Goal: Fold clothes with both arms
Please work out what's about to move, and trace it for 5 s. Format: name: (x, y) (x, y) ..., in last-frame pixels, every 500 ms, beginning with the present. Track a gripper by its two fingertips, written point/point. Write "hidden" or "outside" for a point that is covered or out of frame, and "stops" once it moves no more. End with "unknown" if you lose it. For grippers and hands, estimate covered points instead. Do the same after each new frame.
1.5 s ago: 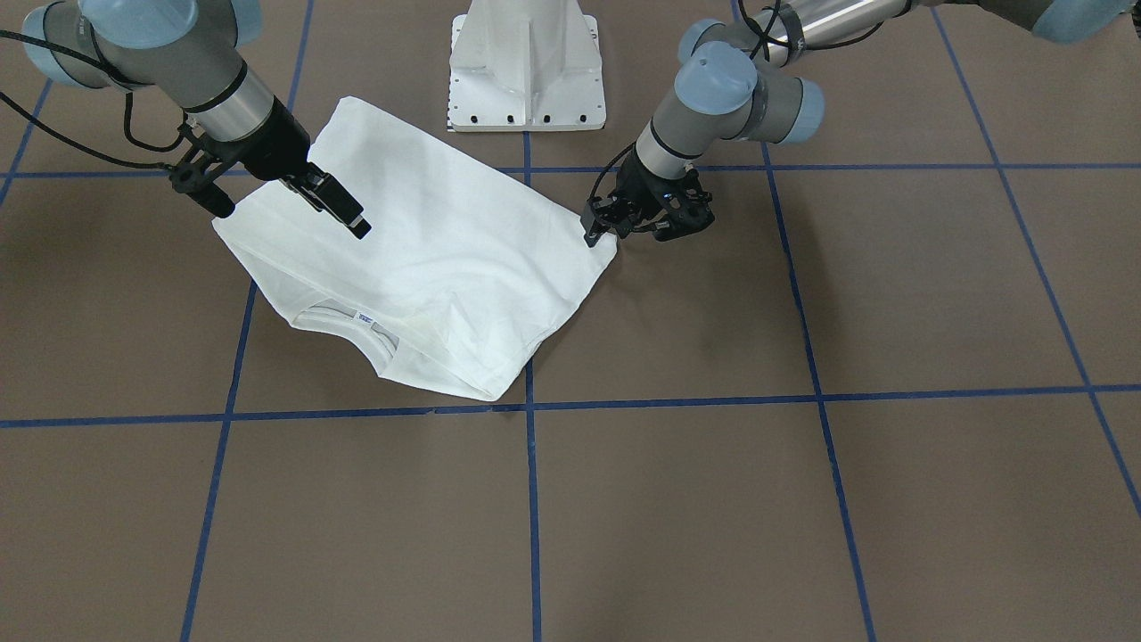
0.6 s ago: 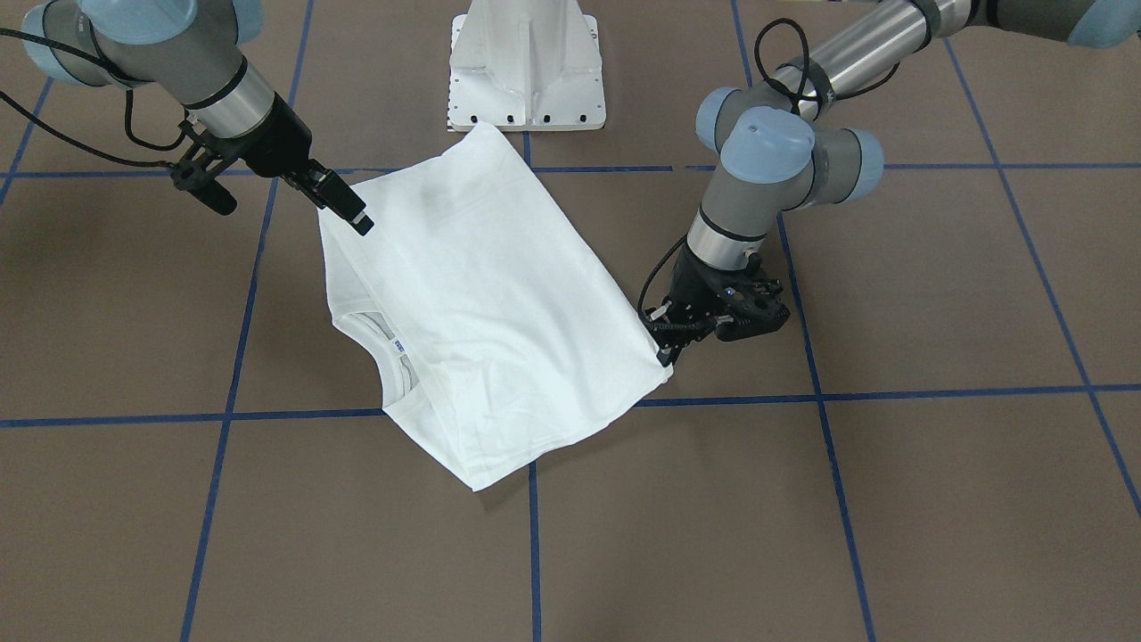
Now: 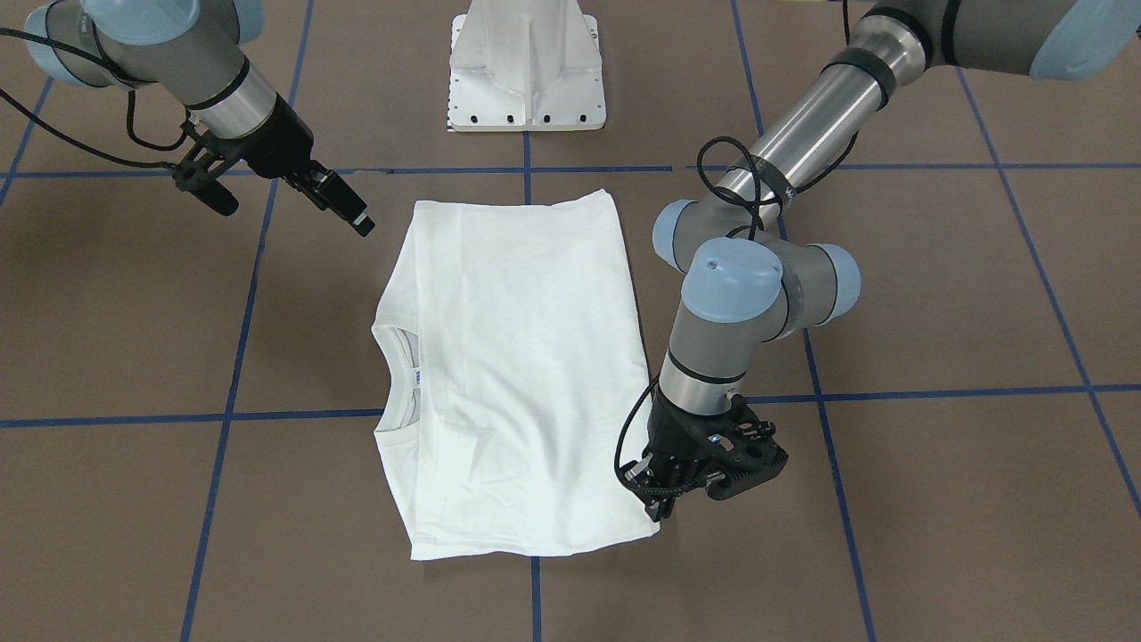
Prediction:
robot's left gripper: (657, 511)/(654, 512) (670, 487)/(629, 500) (693, 452)/(652, 464) (701, 449)/(661, 461) (705, 448)/(665, 460) (717, 439)/(677, 451) (720, 433)/(680, 445) (697, 402)/(658, 412) (612, 244)/(580, 252) (610, 182)/(580, 192) (612, 180)/(583, 190)
robot's right gripper: (369, 231)/(330, 207) (388, 228)/(350, 207) (426, 219)/(391, 197) (441, 229)/(406, 207) (438, 232)/(410, 214) (436, 229)/(416, 217) (431, 228)/(429, 227) (426, 218)/(424, 217) (426, 200)/(423, 199) stops

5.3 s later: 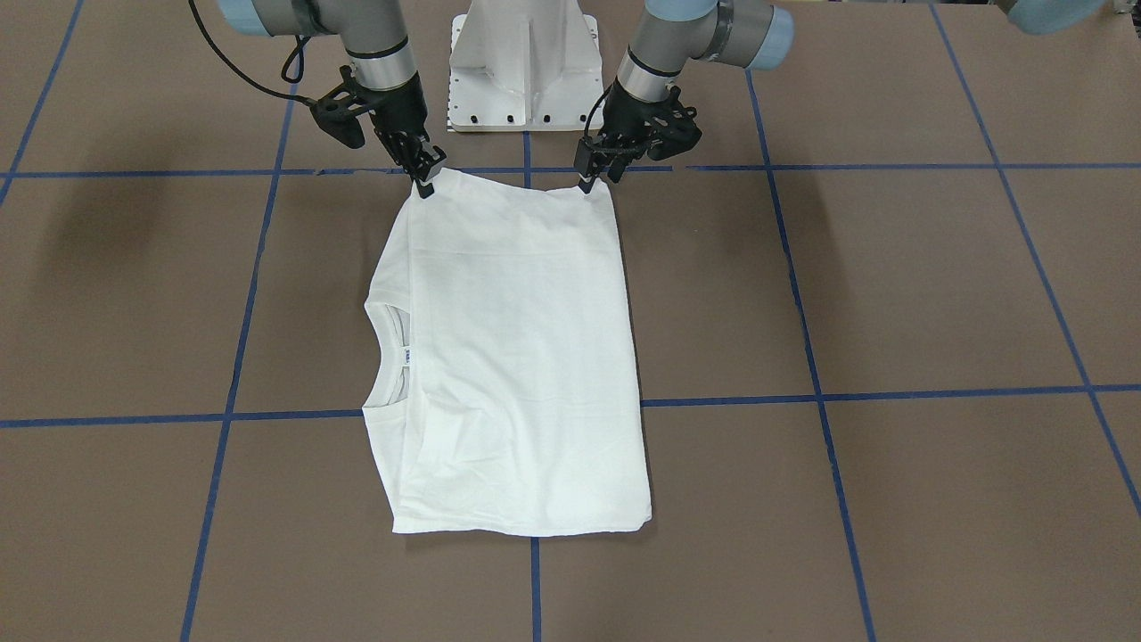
white T-shirt: (512, 360) (512, 359) (511, 354) (510, 340) (511, 325) (513, 309) (513, 333) (515, 347) (518, 357) (520, 367) (521, 369)
robot's left gripper: (611, 182)/(584, 192) (610, 187)/(586, 195) (598, 190)/(597, 190) (586, 134)/(585, 134) (585, 85)/(584, 85) (589, 171)/(588, 171) (617, 276)/(616, 276) (633, 359)/(632, 359) (697, 424)/(668, 430) (720, 413)/(677, 415) (844, 357)/(797, 343)
robot's right gripper: (427, 195)/(425, 194) (428, 194)/(425, 192) (428, 193)/(426, 191) (430, 159)/(427, 157) (421, 118)/(419, 116) (428, 199)/(425, 197) (424, 293)/(421, 291) (437, 369)/(433, 366) (392, 463)/(357, 439) (254, 484)/(194, 452) (29, 425)/outside

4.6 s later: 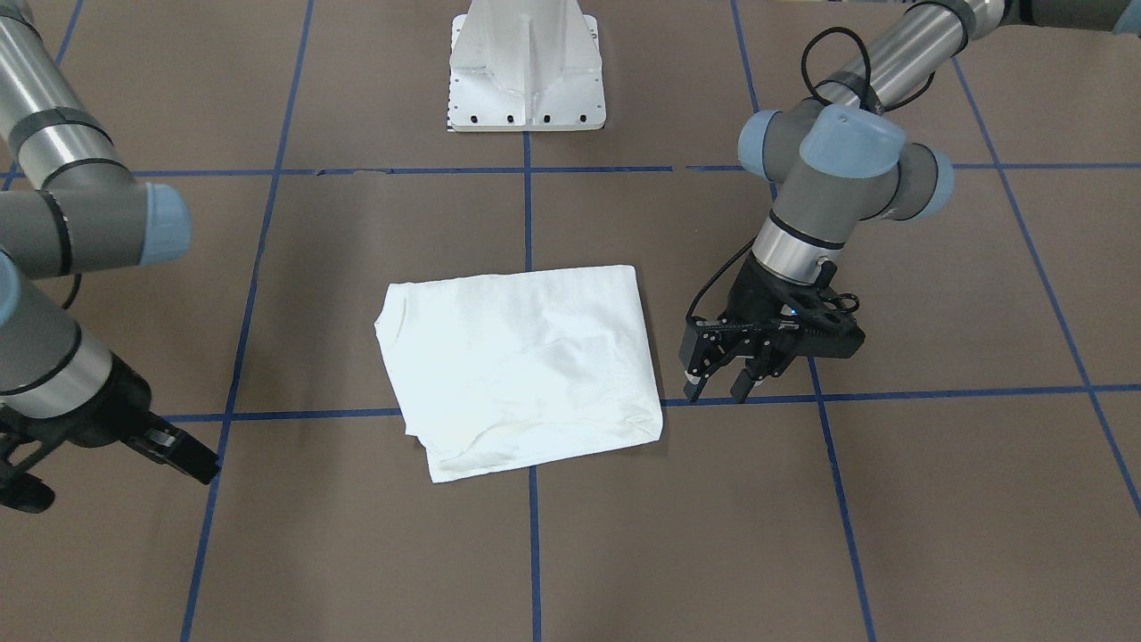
robot's left gripper: (732, 403)/(688, 402) (885, 347)/(837, 330) (1122, 297)/(1063, 274) outside/(1113, 237) outside outside outside outside outside stops
robot's right gripper: (218, 476)/(157, 447) outside outside outside outside outside outside outside outside outside outside

